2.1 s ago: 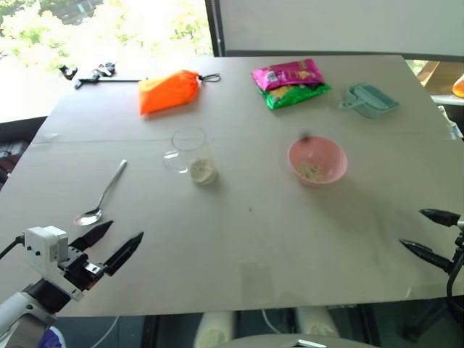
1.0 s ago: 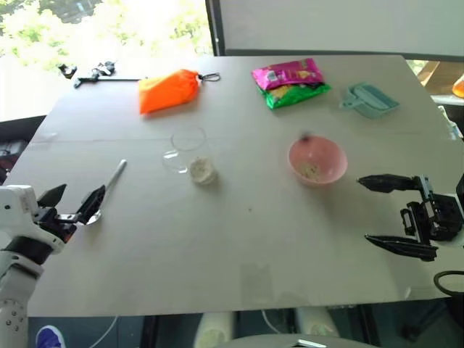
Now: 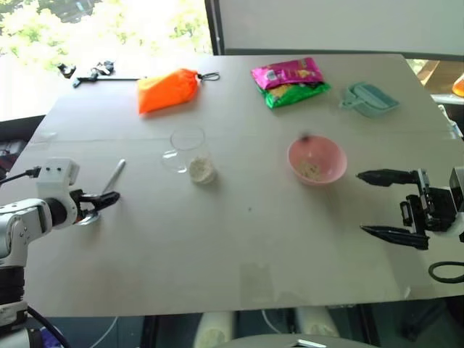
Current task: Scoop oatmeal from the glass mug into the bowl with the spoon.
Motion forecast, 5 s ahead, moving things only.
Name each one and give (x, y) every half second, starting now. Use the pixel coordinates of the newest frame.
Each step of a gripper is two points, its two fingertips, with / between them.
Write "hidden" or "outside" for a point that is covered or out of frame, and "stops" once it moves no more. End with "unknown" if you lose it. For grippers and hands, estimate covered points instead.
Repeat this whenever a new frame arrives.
metal spoon: (102, 196) (91, 186) (73, 136) (155, 133) (226, 150) (268, 160) (269, 160) (270, 161) (277, 158) (311, 141) (345, 129)
left gripper: (116, 193)/(120, 196) (96, 179)/(99, 182) (75, 131)/(80, 133) (155, 133)/(160, 136) (225, 149)/(228, 152) (266, 159)/(270, 163) (268, 159)/(271, 163) (269, 159)/(272, 164) (264, 145)/(273, 157) (220, 114)/(238, 131) (113, 161)/(131, 166)
right gripper: (356, 175)/(360, 226) (354, 170)/(353, 218) (354, 154)/(340, 193) (330, 152)/(315, 179) (305, 147)/(290, 161) (288, 146)/(274, 149) (281, 145)/(270, 148) (276, 145)/(271, 147) (283, 142)/(278, 145) (320, 126)/(315, 128) (357, 114)/(353, 116)

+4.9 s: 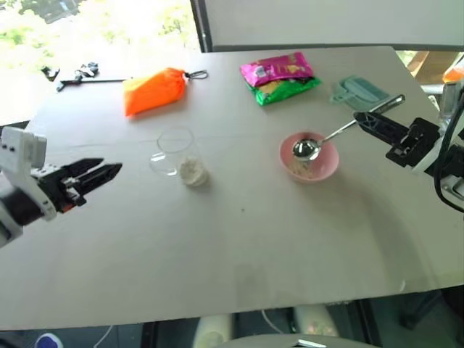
metal spoon: (345, 128) (342, 134) (349, 134) (350, 134) (350, 134) (349, 135) (348, 136) (346, 136) (342, 138) (297, 81) (280, 76)
glass mug with oatmeal: (182, 157) (191, 154) (191, 154) (197, 157) (200, 157) (200, 156) (200, 156) (201, 155) (199, 158) (236, 125) (251, 117)
left gripper: (104, 159)/(123, 164) (146, 171)/(165, 175) (160, 158)/(181, 161) (170, 154)/(178, 156) (174, 152)/(179, 154) (173, 150)/(180, 153) (172, 147)/(183, 152) (173, 145)/(183, 150) (175, 147)/(181, 150) (212, 104)/(216, 109) (228, 94)/(232, 99)
right gripper: (357, 113)/(353, 115) (355, 118)/(352, 120) (362, 118)/(358, 120) (362, 118)/(359, 120) (362, 118)/(358, 120) (360, 119)/(357, 121) (360, 120)/(356, 122) (358, 120)/(355, 123) (354, 123)/(350, 125) (307, 60)/(302, 62) (287, 56)/(283, 59)

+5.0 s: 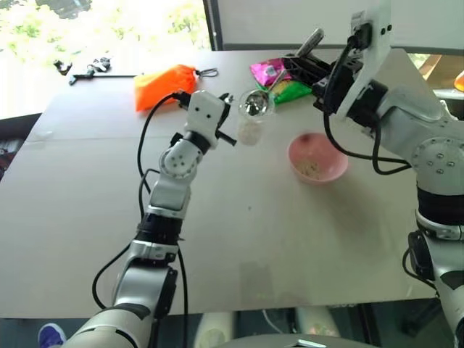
metal spoon: (280, 76) (270, 109) (268, 107) (284, 93) (289, 96) (296, 92) (305, 88) (320, 76) (330, 88) (330, 113) (334, 133)
glass mug with oatmeal: (251, 117) (258, 118) (259, 120) (261, 123) (263, 126) (264, 128) (265, 128) (266, 129) (263, 128) (259, 126) (254, 124)
left gripper: (228, 94)/(232, 99) (241, 92)/(245, 96) (241, 95)/(245, 99) (240, 100)/(244, 104) (241, 108)/(246, 111) (242, 110)/(247, 113) (243, 111)/(247, 114) (243, 113)/(248, 116) (241, 112)/(245, 115) (237, 110)/(241, 113) (233, 107)/(237, 110)
right gripper: (287, 56)/(283, 59) (258, 104)/(254, 109) (270, 94)/(265, 96) (291, 73)/(287, 76) (299, 77)/(294, 80) (305, 74)/(300, 78) (315, 71)/(310, 74) (334, 58)/(330, 62) (341, 69)/(337, 72) (336, 96)/(331, 100) (335, 118)/(330, 123)

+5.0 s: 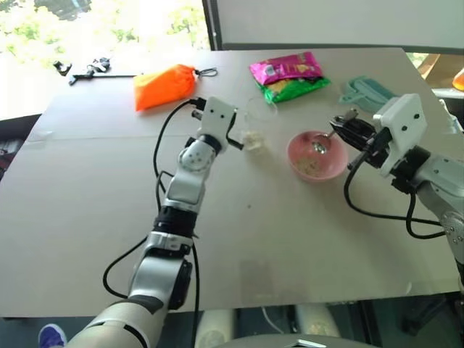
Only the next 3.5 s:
metal spoon: (334, 133) (320, 75) (286, 78) (278, 98) (259, 124) (237, 130) (218, 134) (220, 135)
glass mug with oatmeal: (254, 124) (250, 128) (252, 132) (251, 130) (245, 133) (227, 139) (212, 145) (215, 145)
left gripper: (233, 107)/(237, 110) (226, 112)/(231, 115) (229, 114)/(233, 117) (228, 112)/(232, 115) (219, 117)/(225, 120) (199, 129)/(209, 130) (175, 139)/(200, 141) (166, 167)/(196, 172)
right gripper: (335, 118)/(330, 123) (334, 54)/(329, 57) (294, 58)/(289, 61) (286, 74)/(275, 80) (298, 101)/(276, 113) (349, 132)/(321, 148) (387, 162)/(357, 179) (375, 173)/(352, 196)

